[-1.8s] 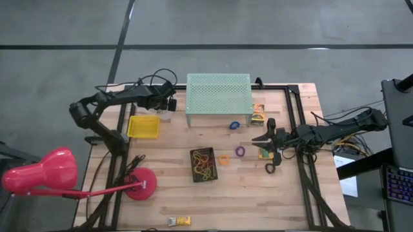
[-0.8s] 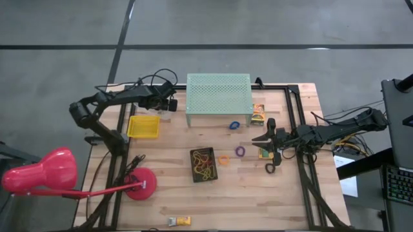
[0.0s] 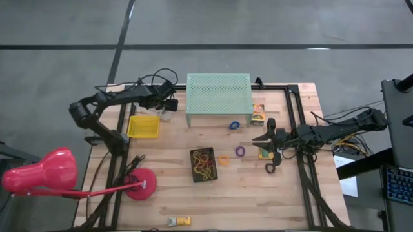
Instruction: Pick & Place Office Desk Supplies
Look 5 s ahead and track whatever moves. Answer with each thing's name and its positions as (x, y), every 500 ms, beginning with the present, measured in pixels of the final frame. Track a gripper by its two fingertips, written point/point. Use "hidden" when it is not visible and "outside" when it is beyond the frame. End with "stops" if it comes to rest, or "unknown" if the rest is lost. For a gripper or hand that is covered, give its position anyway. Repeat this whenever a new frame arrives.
robot's left gripper: (157, 104)/(167, 106) (158, 99)/(167, 101) (166, 107)/(174, 114) (176, 145)/(179, 157) (180, 174)/(182, 186) (183, 201)/(180, 214) (184, 211)/(181, 222) (182, 214)/(180, 226) (181, 214)/(179, 225) (181, 214)/(179, 224) (180, 212)/(179, 218)

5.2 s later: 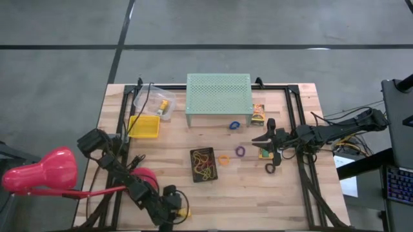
yellow glue tube: (179, 212) (178, 189) (176, 166) (172, 145) (168, 136) hidden hidden hidden hidden hidden hidden
robot's left gripper: (180, 208)/(180, 214) (181, 187)/(183, 192) (177, 168)/(180, 171) (174, 148)/(178, 150) (169, 141)/(174, 142) (163, 134)/(168, 135) (152, 111)/(157, 112) (153, 98)/(158, 98) (154, 100)/(159, 101) (156, 106)/(161, 106) (156, 106)/(163, 107)

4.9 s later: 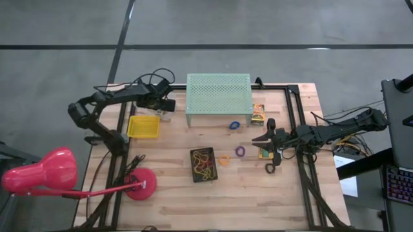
robot's left gripper: (157, 106)/(162, 107) (155, 106)/(165, 107) (154, 104)/(164, 106) (159, 105)/(168, 109) (177, 120)/(180, 131) (173, 119)/(176, 131) (170, 118)/(171, 128) (168, 119)/(169, 128) (168, 122)/(169, 131) stops

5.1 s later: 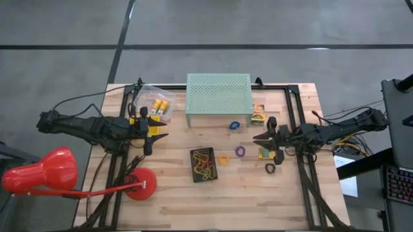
yellow and green crayon box: (270, 151) (270, 151) (270, 151) (270, 151) (270, 151) (270, 151) (270, 151) (265, 153) (253, 160) (246, 173) (238, 189)
purple hair tie: (240, 151) (240, 151) (240, 151) (240, 151) (240, 151) (240, 151) (240, 151) (240, 151) (234, 153) (229, 155) (229, 155)
robot's right gripper: (253, 141)/(253, 139) (256, 137)/(256, 134) (256, 127)/(256, 125) (259, 129)/(259, 129) (261, 151)/(262, 151) (271, 155)/(272, 154) (275, 149)/(276, 149) (270, 151)/(270, 150) (256, 157)/(257, 157) (253, 171)/(254, 170) (245, 184)/(246, 184)

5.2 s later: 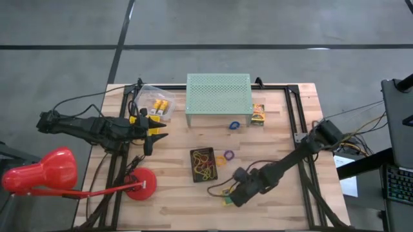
yellow and green crayon box: (234, 195) (219, 198) (205, 201) (193, 204) stops
black basket of rubber bands: (203, 164) (201, 162) (198, 160) (196, 158) (193, 156) (190, 154) (190, 153) (190, 154) (190, 154) (190, 154) (191, 151)
robot's left gripper: (167, 125)/(168, 134) (167, 125)/(168, 134) (166, 126)/(168, 134) (166, 126)/(168, 134) (166, 126)/(168, 134) (166, 126)/(168, 134) (166, 126)/(168, 134) (166, 126)/(168, 134) (167, 142)/(166, 150) stops
robot's right gripper: (238, 191)/(239, 190) (218, 199)/(218, 198) (203, 185)/(203, 184) (190, 195)/(190, 194) (192, 191)/(192, 190) (183, 174)/(183, 173) (180, 173)/(180, 172) (185, 183)/(185, 182) (193, 196)/(193, 195) (182, 189)/(182, 188) (181, 171)/(181, 170)

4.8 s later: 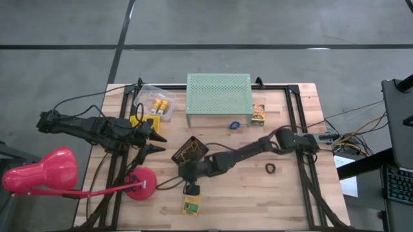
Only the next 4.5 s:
yellow and green crayon box: (192, 202) (192, 202) (192, 202) (192, 202) (192, 202) (192, 202) (192, 202) (192, 202) (192, 199) (202, 200)
black basket of rubber bands: (190, 154) (193, 146) (196, 138) stops
robot's left gripper: (167, 142)/(166, 150) (167, 142)/(166, 150) (167, 142)/(166, 150) (173, 155)/(171, 163) (174, 167)/(172, 175) stops
robot's right gripper: (180, 177)/(180, 176) (192, 164)/(192, 164) (191, 165)/(191, 164) (196, 182)/(196, 182) (198, 192)/(198, 192) (191, 200)/(191, 200) (187, 193)/(187, 193) (189, 189)/(189, 189) (197, 184)/(197, 184) (209, 187)/(209, 187)

